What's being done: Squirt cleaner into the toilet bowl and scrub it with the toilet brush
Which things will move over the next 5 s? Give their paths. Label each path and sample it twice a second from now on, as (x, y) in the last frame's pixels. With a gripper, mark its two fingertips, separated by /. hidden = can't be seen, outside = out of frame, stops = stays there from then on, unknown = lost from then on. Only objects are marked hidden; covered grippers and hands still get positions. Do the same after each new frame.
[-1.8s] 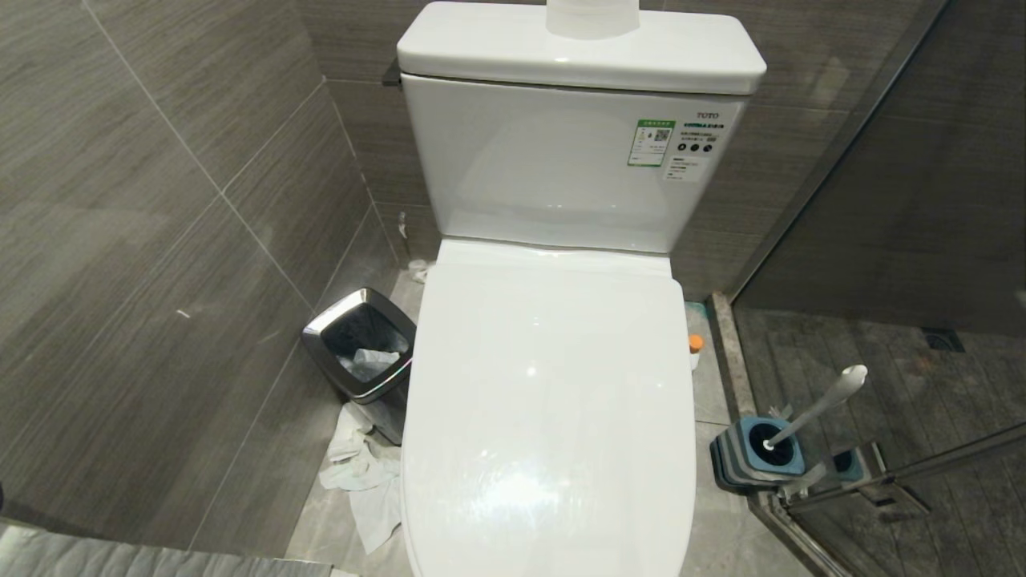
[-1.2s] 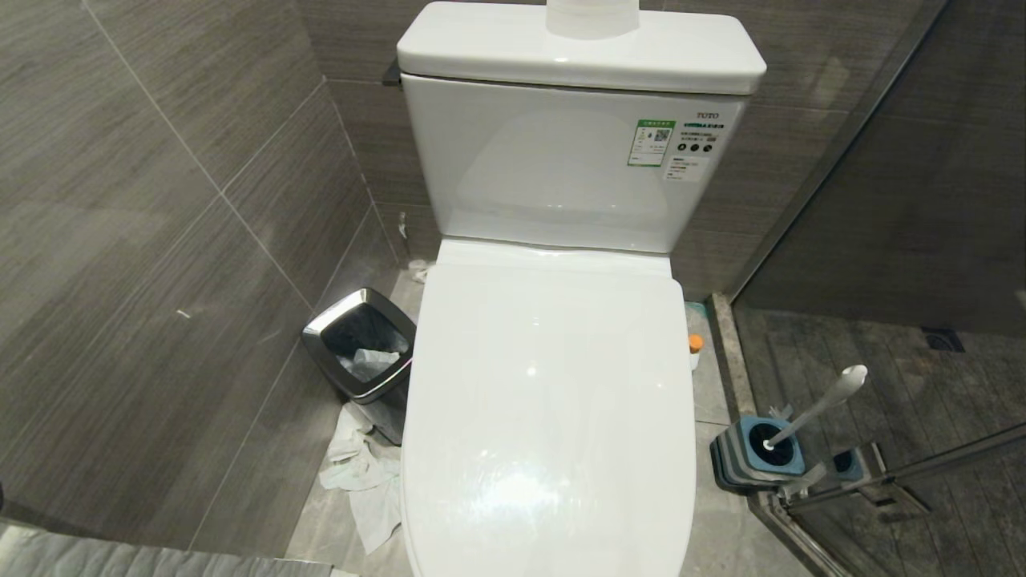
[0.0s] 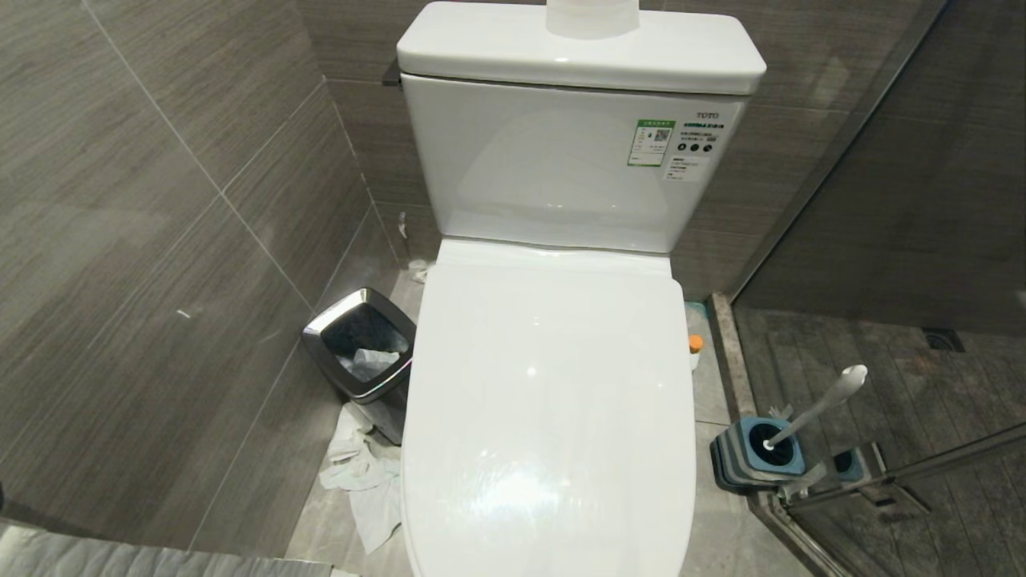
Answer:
robot's left gripper: outside outside (7, 368)/(11, 369) (152, 316)/(154, 317) (269, 345)/(271, 345) (332, 362)/(332, 363) (364, 368)/(364, 368) (384, 390)/(385, 390) (384, 394)/(395, 389) (381, 422)/(393, 413) (386, 443)/(395, 437)

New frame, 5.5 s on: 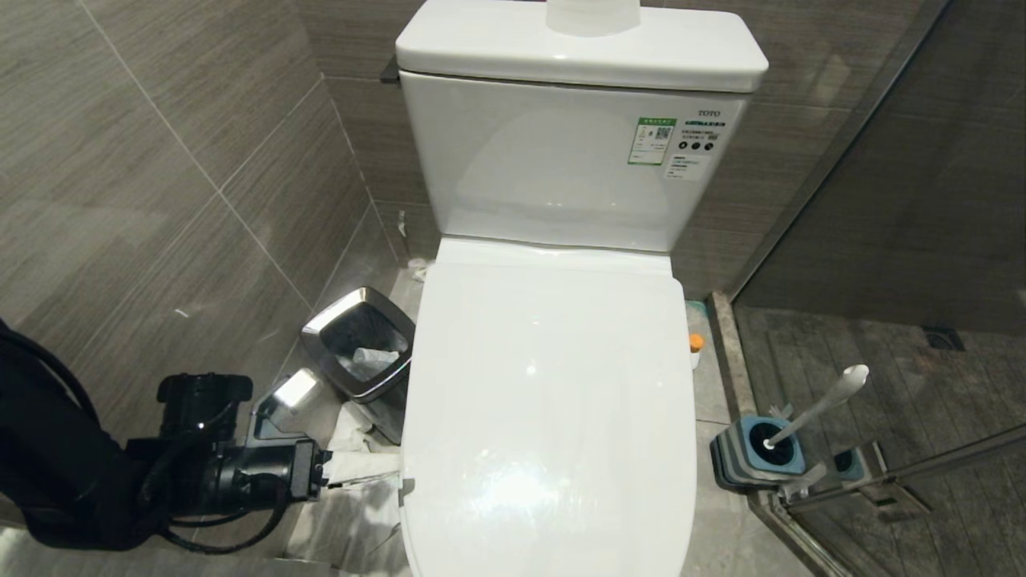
white toilet lid with seat: (548, 425) (548, 425) (552, 425) (557, 426) (562, 426) (566, 423) (569, 421) (576, 398) (583, 345) (583, 275) (585, 235)
robot's left gripper: (393, 463)/(402, 459) (398, 473)/(409, 468) (413, 489)/(430, 489) (425, 491)/(441, 494) (429, 456)/(433, 424) (442, 449)/(444, 420) (445, 432)/(440, 375) (461, 383)/(447, 301) (467, 343)/(444, 229) (470, 278)/(430, 124) (472, 253)/(430, 87)

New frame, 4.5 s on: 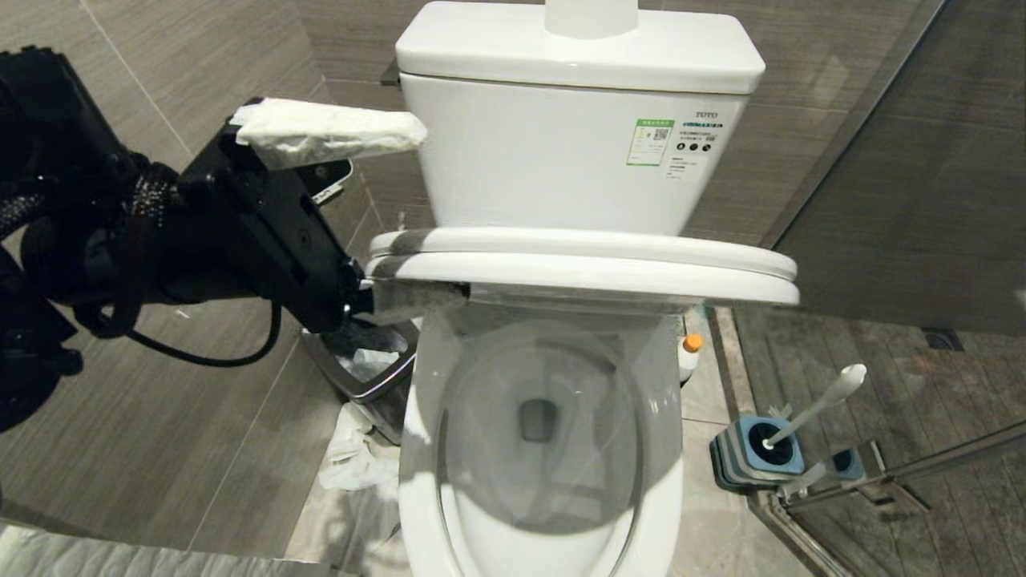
white toilet lid with seat: (583, 271) (585, 232) (587, 194) (589, 157) (588, 137) (583, 132) (580, 132) stops
robot's left gripper: (470, 275)/(430, 118) (472, 251)/(431, 85) (476, 200)/(439, 27) (479, 139)/outside (487, 97)/outside (487, 76)/outside (472, 68)/outside (449, 116)/(433, 38) (450, 145)/(448, 91) (457, 166)/(461, 126) (456, 161)/(459, 117)

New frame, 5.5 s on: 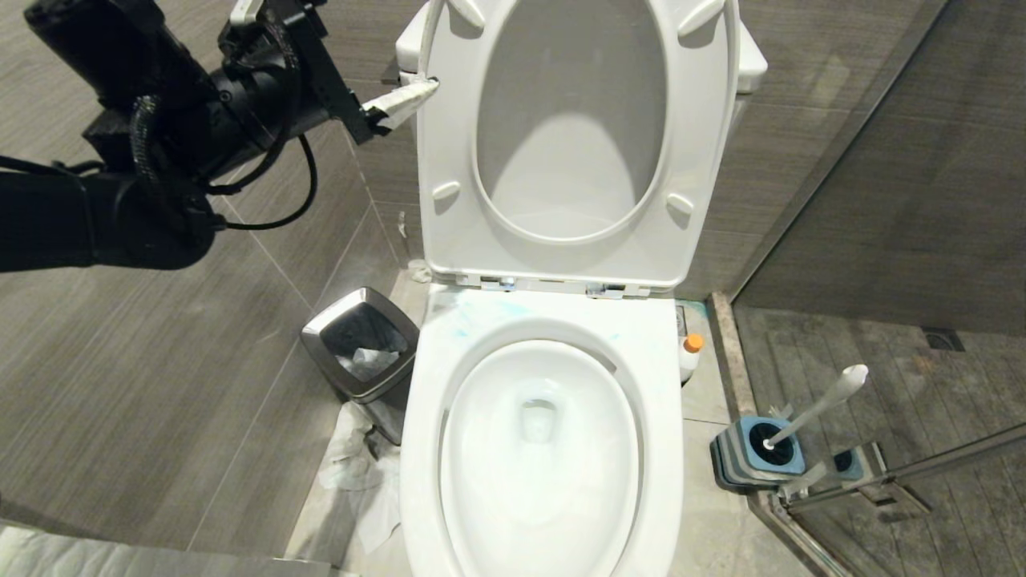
robot's left gripper: (447, 74)/outside (423, 104)/outside (279, 25)/(371, 6) outside outside outside stops

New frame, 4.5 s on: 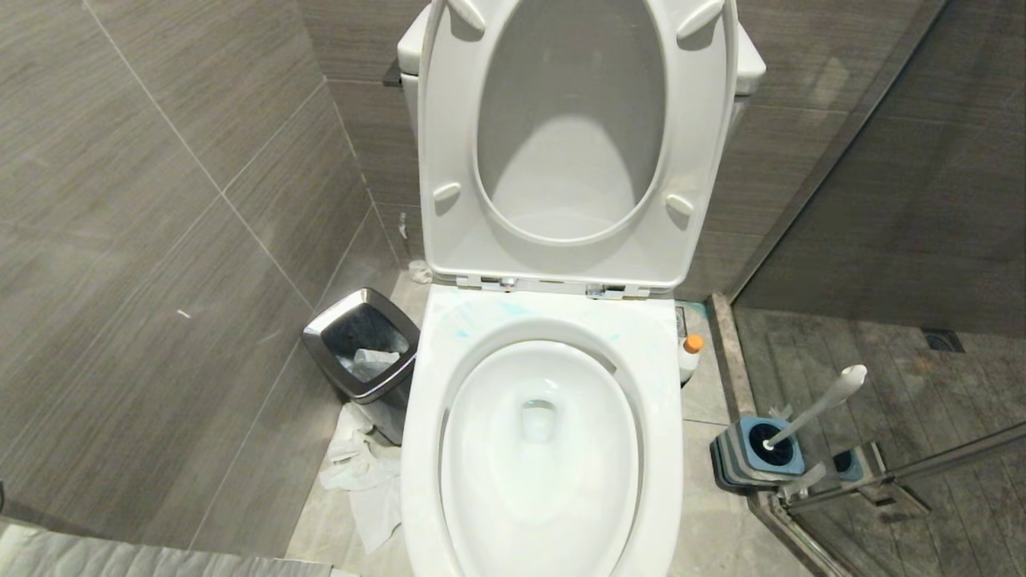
white toilet lid with seat: (574, 136) (574, 136) (574, 136) (574, 136) (574, 136) (574, 136) (574, 136) (574, 136) (574, 133) (580, 120) (590, 107)

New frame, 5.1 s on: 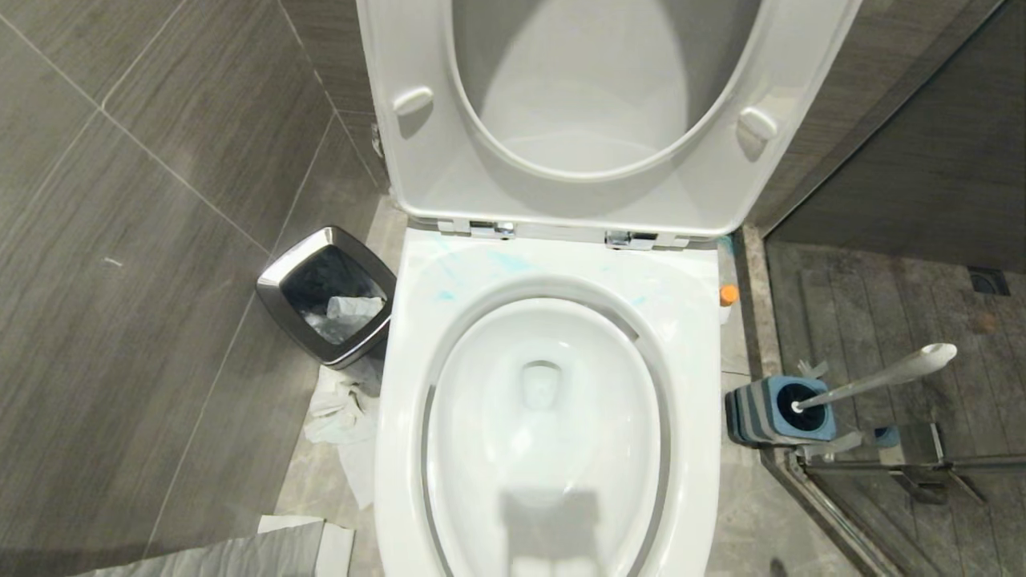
white toilet lid with seat: (592, 106) (602, 96) (609, 92) (621, 81) stops
robot's right gripper: outside outside outside outside outside (929, 449)/(931, 449) (876, 414)/(877, 414) (846, 430)/(847, 430) (855, 427)/(858, 426) (810, 429)/(861, 424) (754, 386)/(814, 385)

